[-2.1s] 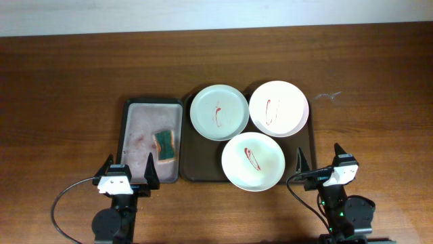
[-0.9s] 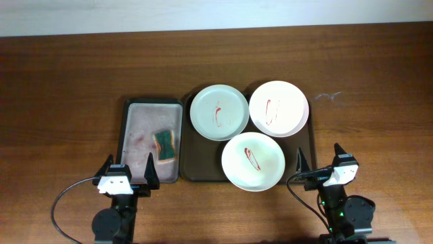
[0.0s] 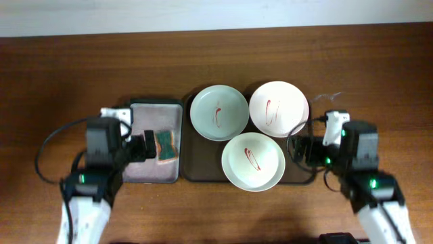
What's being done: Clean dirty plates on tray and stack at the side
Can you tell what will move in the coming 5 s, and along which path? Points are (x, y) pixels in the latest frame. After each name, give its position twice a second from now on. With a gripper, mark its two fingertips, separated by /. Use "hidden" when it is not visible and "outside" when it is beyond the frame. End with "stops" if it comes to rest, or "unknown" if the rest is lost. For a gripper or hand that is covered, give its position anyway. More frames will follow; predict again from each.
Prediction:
cream white plate: (253, 161) (253, 161) (253, 161) (253, 161) (249, 161) (248, 161) (248, 161) (248, 161) (247, 160) (246, 157) (260, 152)
green and orange sponge: (165, 146) (165, 146) (165, 149) (163, 150) (162, 142) (164, 116) (165, 125) (167, 145) (227, 131) (234, 142) (197, 141)
robot's left gripper: (115, 135)/(151, 134) (133, 124)/(161, 123) (160, 145)/(168, 145) (163, 149)/(163, 149) (162, 136)/(162, 136) (163, 120)/(163, 120) (160, 108)/(160, 108) (167, 140)/(167, 140) (242, 136)/(242, 136) (240, 146)/(240, 146) (190, 134)/(190, 134)
robot's right gripper: (293, 138)/(325, 138) (287, 132)/(317, 134) (286, 132)/(317, 134) (281, 151)/(295, 152) (280, 159)/(281, 159) (276, 159)/(276, 159) (276, 159)/(276, 159) (276, 159)/(276, 159) (276, 159)/(276, 159) (275, 159)/(275, 159) (289, 146)/(289, 146)

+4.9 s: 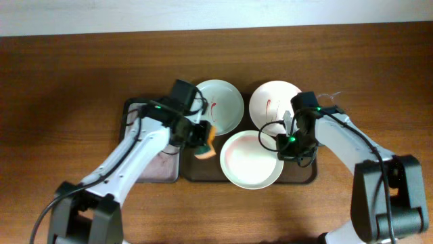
cream white plate: (252, 159) (292, 124) (324, 112) (347, 128) (357, 134) stops
pale green plate: (215, 108) (215, 108) (215, 108) (215, 108) (215, 108) (216, 109) (221, 135) (221, 135) (227, 133) (248, 118) (263, 103)
green and orange sponge: (206, 143) (164, 133) (164, 133) (164, 133) (164, 133) (164, 133) (207, 127) (220, 140) (187, 133) (163, 136) (165, 137)
robot's left gripper: (204, 141)/(204, 141) (162, 126)/(162, 126) (162, 126)/(162, 126) (162, 126)/(162, 126) (162, 126)/(162, 126) (162, 126)/(162, 126) (206, 126)/(206, 126) (220, 138)/(220, 138) (180, 125)/(180, 125) (162, 131)/(162, 131) (162, 131)/(162, 131)
robot's right gripper: (281, 158)/(281, 158) (321, 114)/(321, 114) (354, 113)/(354, 114) (377, 131)/(388, 141) (248, 114)/(263, 113) (240, 123)/(242, 123) (249, 143)/(249, 143) (249, 143)/(249, 143) (251, 143)/(251, 143) (277, 117)/(278, 117) (285, 105)/(286, 105)

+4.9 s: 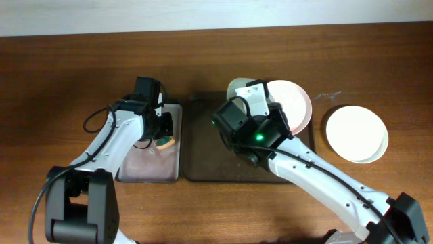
pale green plate: (248, 102) (323, 107) (360, 135) stops
pale pink plate: (282, 108) (282, 108) (282, 108) (282, 108) (280, 109) (253, 122) (242, 126) (236, 130) stops
green and orange sponge: (165, 137) (165, 137) (165, 137) (165, 137) (165, 137) (175, 137) (212, 134) (222, 130) (208, 128) (221, 135) (233, 142)
robot's left gripper: (162, 131)/(162, 131) (162, 131)/(162, 131) (162, 131)/(162, 131) (162, 131)/(162, 131) (162, 131)/(162, 131) (174, 130)/(174, 130) (235, 127)/(235, 127) (218, 124)/(218, 124) (174, 120)/(174, 120) (195, 121)/(195, 121) (235, 133)/(235, 133)
robot's right gripper: (277, 105)/(278, 105) (351, 121)/(351, 121) (372, 121)/(384, 136) (295, 123)/(307, 128) (299, 118)/(305, 121) (269, 134)/(270, 134) (262, 137)/(262, 137) (261, 138)/(261, 138) (281, 130)/(281, 130) (275, 131)/(276, 131) (266, 142)/(266, 142)

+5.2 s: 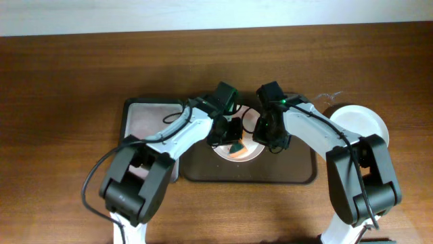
pale pink plate: (238, 133) (242, 129) (249, 122) (258, 113) (265, 100) (300, 100) (339, 121) (359, 134) stops
green and orange sponge: (237, 144) (210, 139) (170, 127) (159, 133) (160, 137) (160, 138) (160, 137) (160, 134) stops
robot's left gripper: (236, 141)/(236, 141) (208, 130)/(208, 130) (167, 119)/(167, 119) (158, 130)/(158, 130) (159, 132)/(159, 132) (149, 129)/(169, 134) (143, 126)/(168, 128) (136, 131)/(163, 127) (132, 159)/(163, 152) (125, 157)/(160, 154) (123, 156)/(158, 154)
robot's right gripper: (265, 143)/(265, 143) (262, 143)/(262, 143) (278, 119)/(278, 119) (282, 102)/(282, 102) (287, 97)/(287, 97) (334, 104)/(334, 104) (381, 140)/(381, 140) (351, 126)/(365, 139) (295, 138)/(325, 145) (314, 142)/(350, 146) (311, 142)/(346, 146)

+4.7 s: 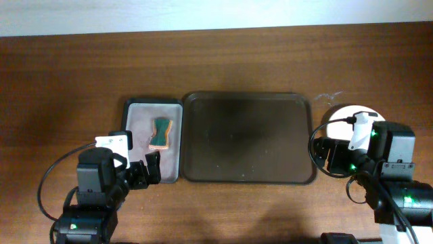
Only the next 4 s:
robot's left gripper: (123, 156)/(158, 154) (123, 156)/(158, 154) (123, 157)/(158, 155) (123, 157)/(158, 155) (123, 157)/(158, 155) (115, 153)/(151, 153) (119, 153)/(155, 156) stops
robot's right gripper: (315, 142)/(352, 146) (310, 142)/(345, 146) (306, 142)/(343, 135) (296, 151)/(331, 144) stops

